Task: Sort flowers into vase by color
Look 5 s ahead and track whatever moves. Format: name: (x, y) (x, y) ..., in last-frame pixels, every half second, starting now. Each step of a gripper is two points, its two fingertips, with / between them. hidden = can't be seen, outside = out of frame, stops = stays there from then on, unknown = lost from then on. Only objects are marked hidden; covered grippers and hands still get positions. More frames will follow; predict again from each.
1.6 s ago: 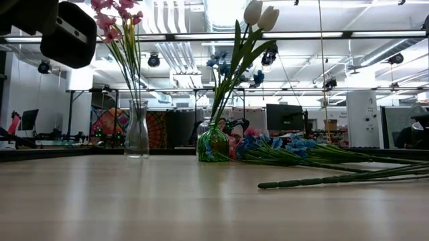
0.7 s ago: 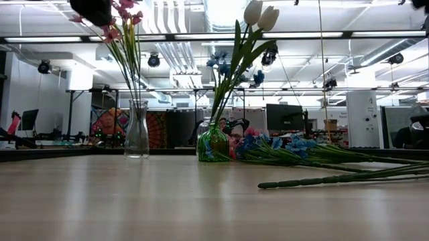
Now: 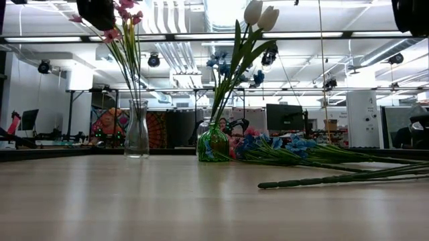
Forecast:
white tulip: hidden hidden (200, 15) (203, 12) (206, 10) (205, 11) (204, 26) (204, 36) stops
robot's left gripper: outside outside (170, 23)/(174, 6) (167, 47)/(156, 28) (144, 89)/(141, 82) (141, 102)/(140, 97) (140, 102)/(141, 99) (140, 101)/(142, 98) (140, 102)/(142, 101) stops
robot's right gripper: outside outside outside outside outside outside (198, 26)/(198, 26) (200, 35)/(200, 35) (198, 24)/(199, 24) (199, 29)/(199, 29) (200, 31)/(200, 31)

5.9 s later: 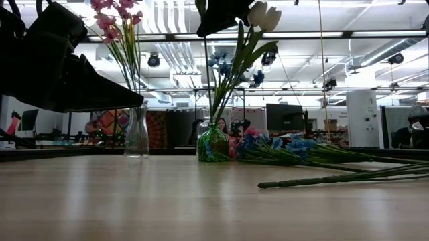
white tulip: (205, 39) (204, 40) (204, 41) (205, 43) (207, 46) (207, 47) (209, 48) (211, 44) (209, 49) (207, 58) (208, 66)
robot's left gripper: (140, 103)/(142, 102) (140, 103)/(142, 102) (140, 104)/(141, 103) (140, 104)/(141, 103) (171, 57)/(180, 54) (194, 39)/(204, 35) (203, 44)/(212, 42) (213, 39)/(221, 38) (213, 46)/(215, 45) (212, 53)/(213, 53) (212, 67)/(212, 67)
robot's right gripper: (201, 35)/(201, 36) (200, 35)/(205, 37) (201, 32)/(209, 35) (204, 33)/(215, 36) (209, 32)/(219, 34) (210, 33)/(220, 35) (212, 27)/(221, 30) (214, 16)/(223, 21) (217, 12)/(225, 17) outside outside

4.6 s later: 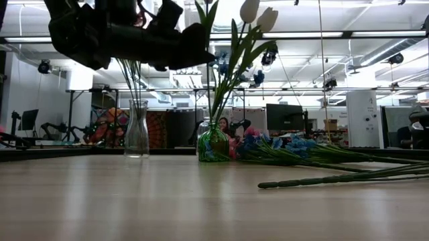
white tulip: (207, 60) (208, 68) (210, 71) (216, 71) stops
blue flower bunch: (339, 152) (339, 152) (339, 152) (339, 152) (339, 152) (339, 152) (339, 152) (339, 152) (338, 151) (334, 146) (327, 134)
robot's left gripper: (212, 58)/(212, 58) (212, 71)/(212, 71) (213, 70)/(215, 70) (207, 65)/(216, 64) (193, 45)/(204, 43) (151, 8)/outside outside (81, 36)/outside (93, 33)/(69, 0) (100, 31)/(83, 2) (103, 30)/(88, 3)
robot's right gripper: outside outside outside outside outside outside (335, 7)/(341, 19) (349, 75)/(356, 73) (347, 142)/(355, 135) (341, 155)/(348, 151) (346, 158)/(348, 157)

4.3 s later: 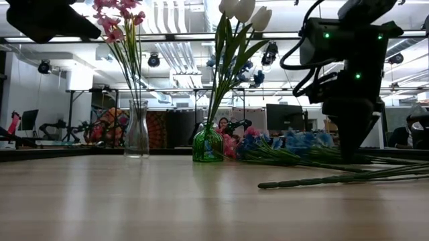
blue flower bunch: (337, 151) (330, 139) (323, 127) (316, 87) (308, 28) hidden hidden hidden hidden hidden hidden
robot's left gripper: (97, 32)/(77, 1) (100, 31)/(83, 3) (105, 28)/(91, 1) outside outside outside outside outside outside outside outside
robot's right gripper: (346, 152)/(354, 147) (344, 159)/(349, 156) (348, 145)/(349, 145) (316, 73)/(317, 73) (300, 12)/(300, 13) outside outside outside outside outside outside

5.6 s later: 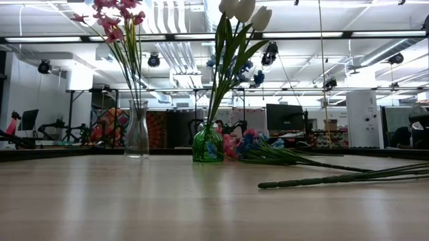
blue flower bunch: hidden hidden hidden hidden (192, 1) (200, 3) hidden hidden hidden (257, 1) hidden
robot's left gripper: outside outside outside outside (152, 8)/outside (150, 18)/(142, 0) outside outside outside outside outside
robot's right gripper: outside outside outside outside outside (193, 11)/(193, 12) outside outside outside outside outside

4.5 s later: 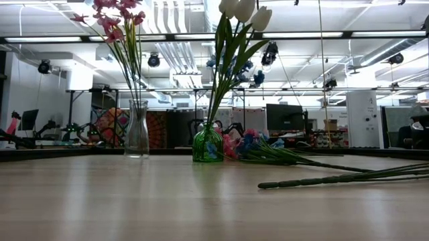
white tulip: (217, 71) (217, 71) (217, 71) (217, 71) (217, 71) (217, 71) (217, 71) (217, 71) (217, 71) (208, 73) (203, 73)
white tulip: (226, 72) (226, 72) (226, 72) (226, 72) (226, 72) (226, 72) (226, 72) (226, 72) (226, 72) (215, 75) (210, 74)
white tulip: (234, 75) (234, 75) (234, 75) (234, 75) (234, 75) (234, 75) (234, 75) (234, 75) (234, 75) (223, 77) (222, 80)
green glass vase: (208, 144) (208, 144) (208, 144) (208, 144) (208, 144) (208, 144) (208, 144) (208, 144) (208, 144) (200, 144) (198, 144)
blue flower bunch: (257, 1) hidden hidden hidden hidden hidden hidden hidden hidden (244, 8) hidden

